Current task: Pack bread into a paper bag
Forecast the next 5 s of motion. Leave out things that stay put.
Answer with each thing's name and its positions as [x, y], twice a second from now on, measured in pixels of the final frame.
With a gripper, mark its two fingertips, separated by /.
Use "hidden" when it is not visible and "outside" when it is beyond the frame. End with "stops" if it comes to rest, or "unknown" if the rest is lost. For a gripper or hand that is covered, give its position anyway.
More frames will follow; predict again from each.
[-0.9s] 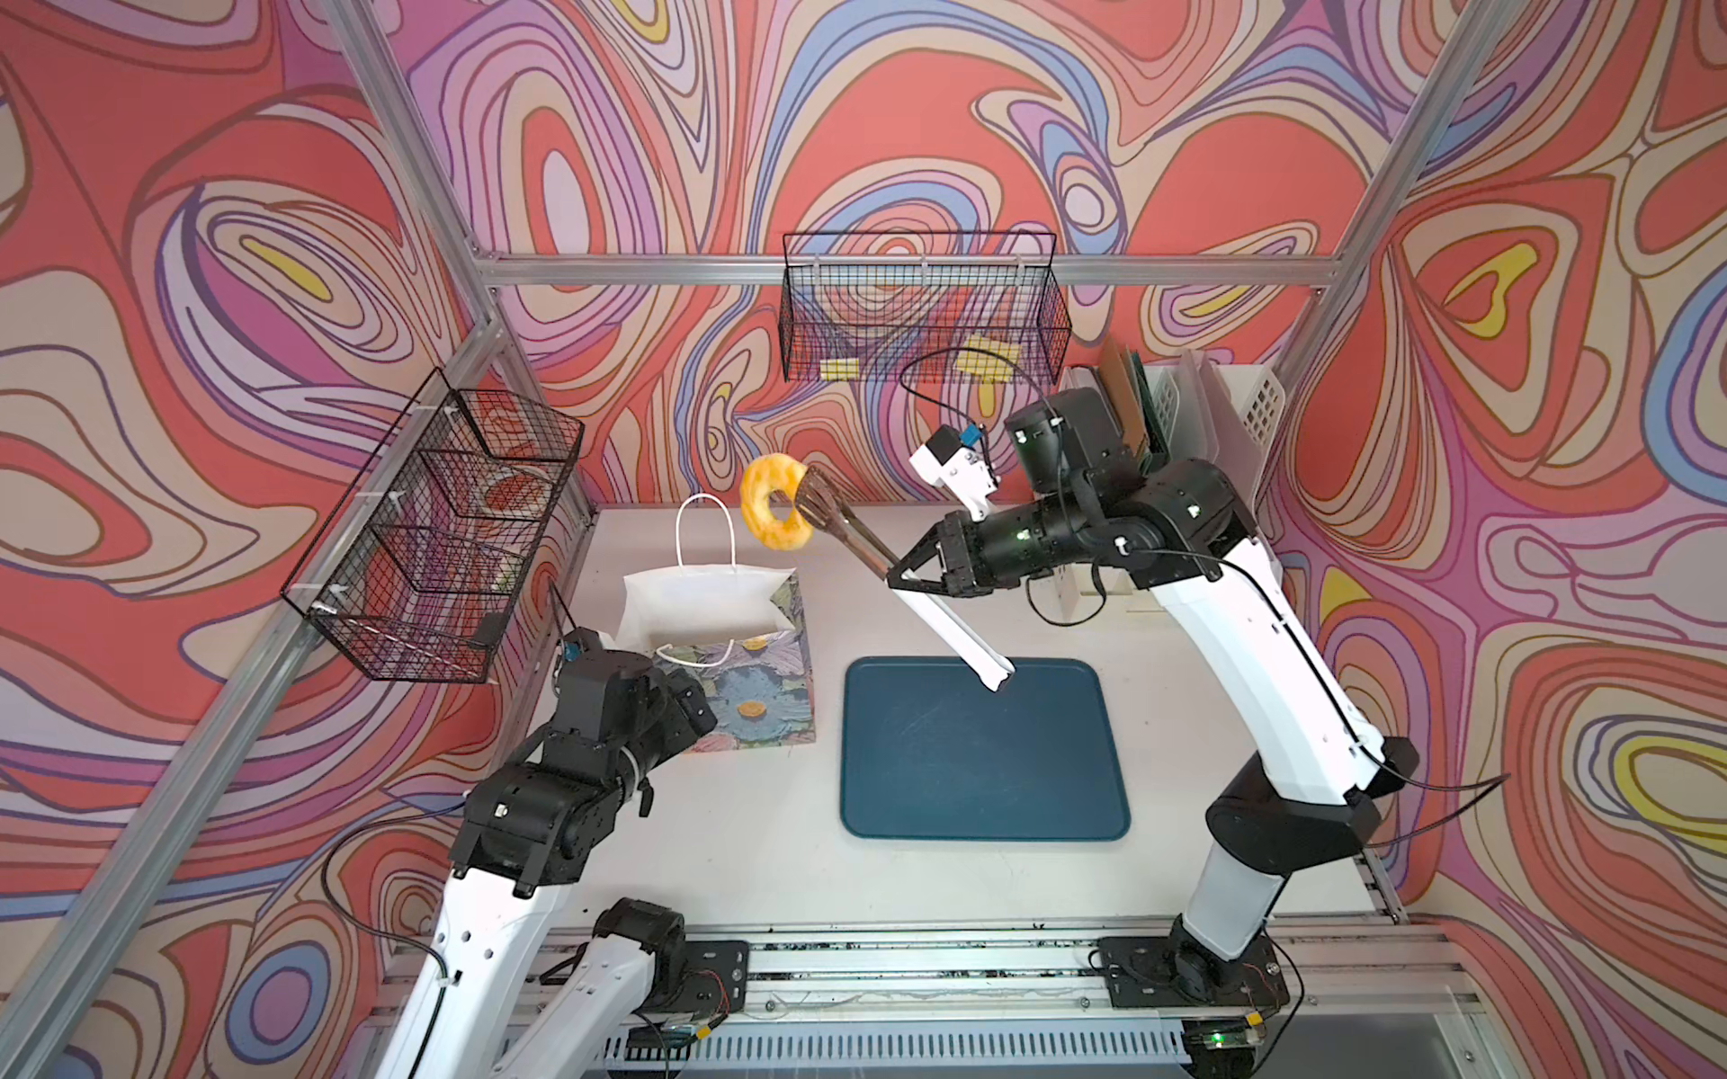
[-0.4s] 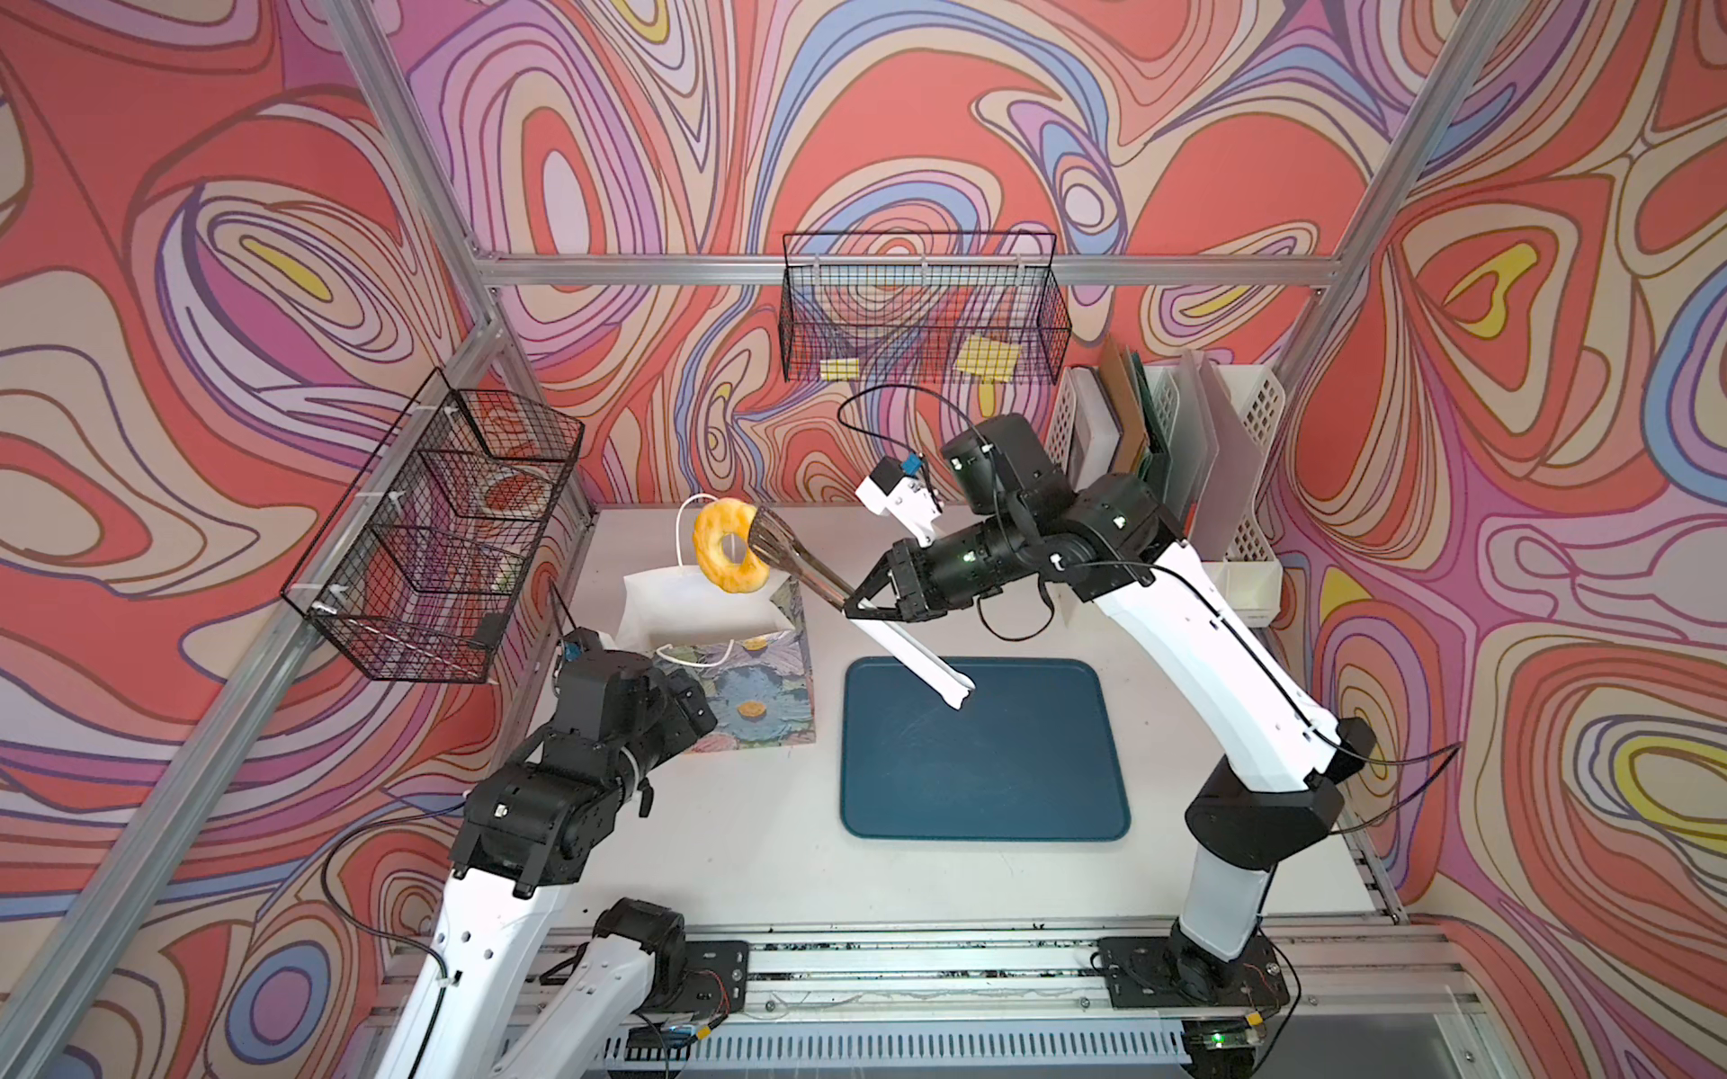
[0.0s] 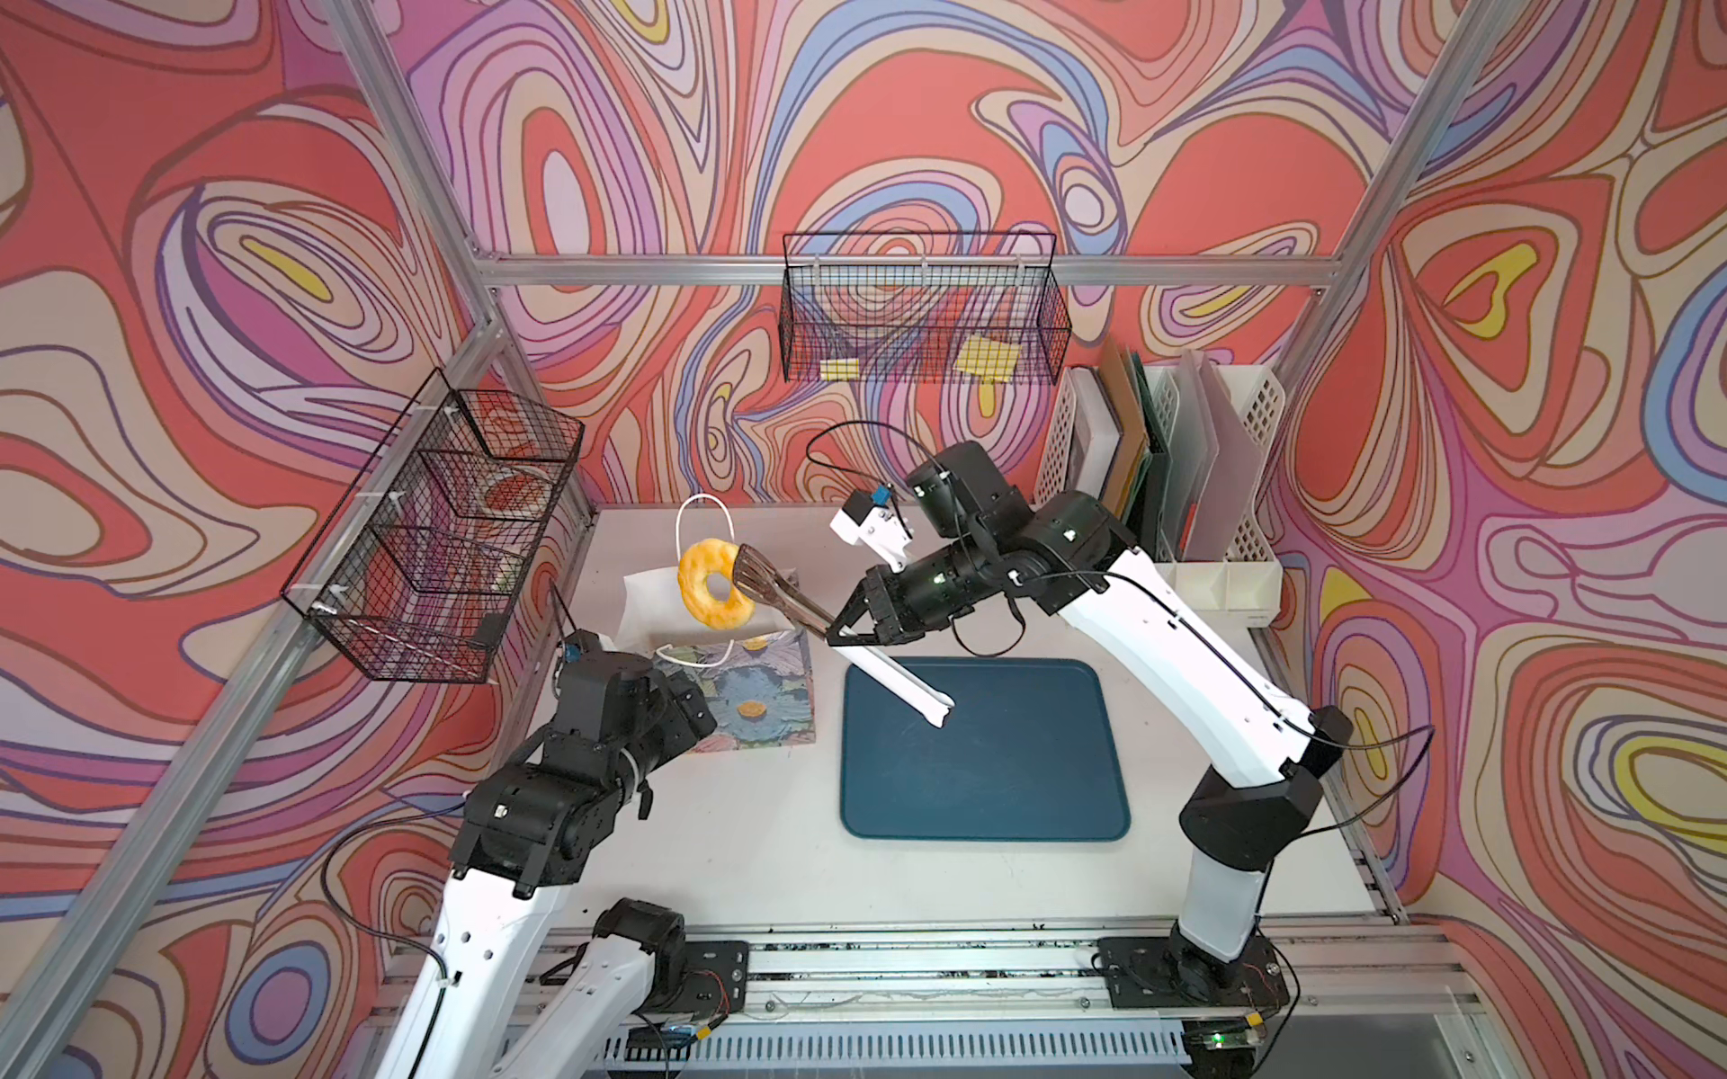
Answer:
yellow ring-shaped bread: [712, 583] [715, 602] [704, 607] [710, 638] [691, 645] [691, 645] [691, 645] [691, 645] [691, 645] [691, 645] hidden
metal tongs with white handles: [842, 637] [828, 650] [815, 647] [825, 636] [877, 613] [942, 685] [1008, 756] [992, 756] stops
robot's left gripper: [635, 727]/[699, 690] [634, 729]/[698, 692] [634, 729]/[698, 692] [634, 729]/[698, 692] [634, 729]/[698, 692] [636, 726]/[700, 689] [644, 720]/[708, 685] [639, 730]/[704, 694] [641, 730]/[713, 700] [664, 713]/[737, 701] [670, 684]/[742, 681]
robot's right gripper: [830, 638]/[835, 637] [818, 650]/[823, 649] [805, 651]/[811, 650] [803, 641]/[812, 639] [895, 586]/[902, 586] [985, 700]/[993, 701] [1001, 750]/[1007, 751] [975, 755]/[1002, 758] [1002, 664]/[1042, 667] [1089, 648]/[1142, 649] [1073, 659]/[1119, 656]

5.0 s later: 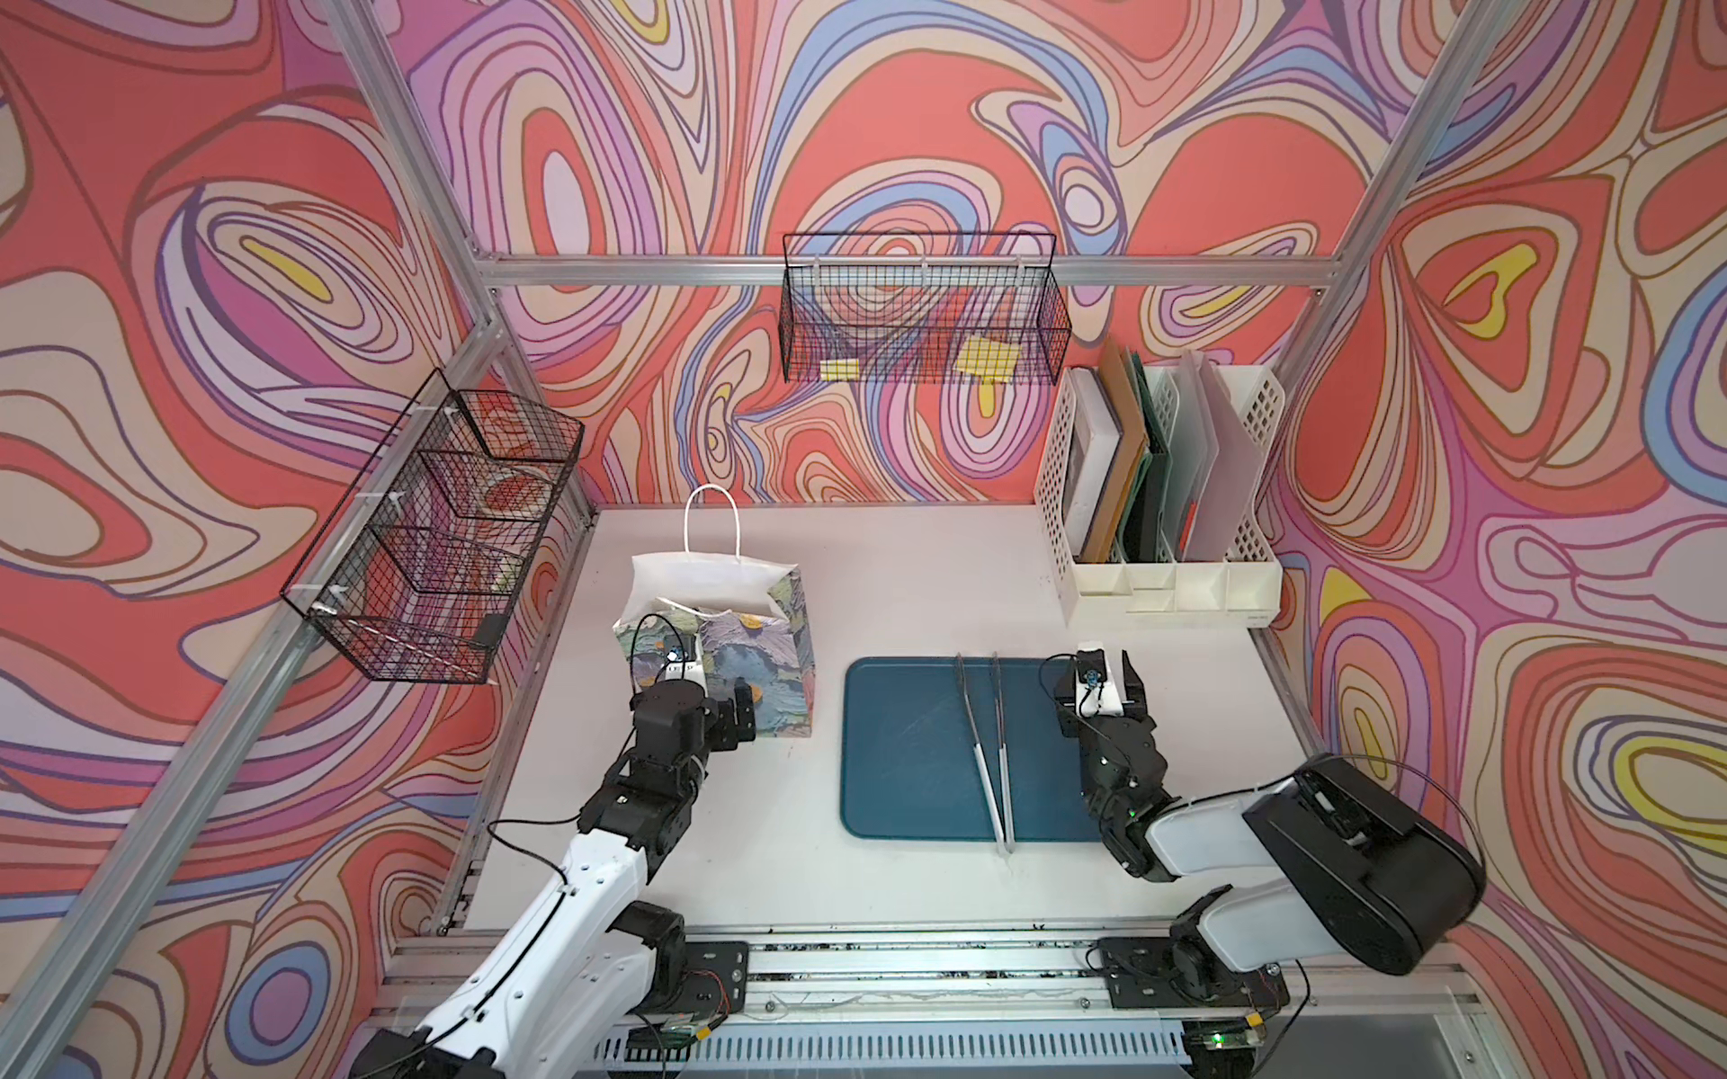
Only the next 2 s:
yellow ring-shaped bread: hidden [696, 612] [702, 596] hidden [702, 569]
floral paper bag: [721, 645] [721, 629] [726, 612] [724, 599] [723, 589]
robot's left gripper: [670, 684]/[742, 681] [672, 674]/[742, 676] [683, 658]/[750, 664] [669, 655]/[736, 660] [672, 650]/[738, 654]
robot's right gripper: [1073, 659]/[1119, 656] [1102, 625]/[1145, 627] [1100, 633]/[1146, 636] [1100, 631]/[1145, 634] [1084, 619]/[1145, 621]

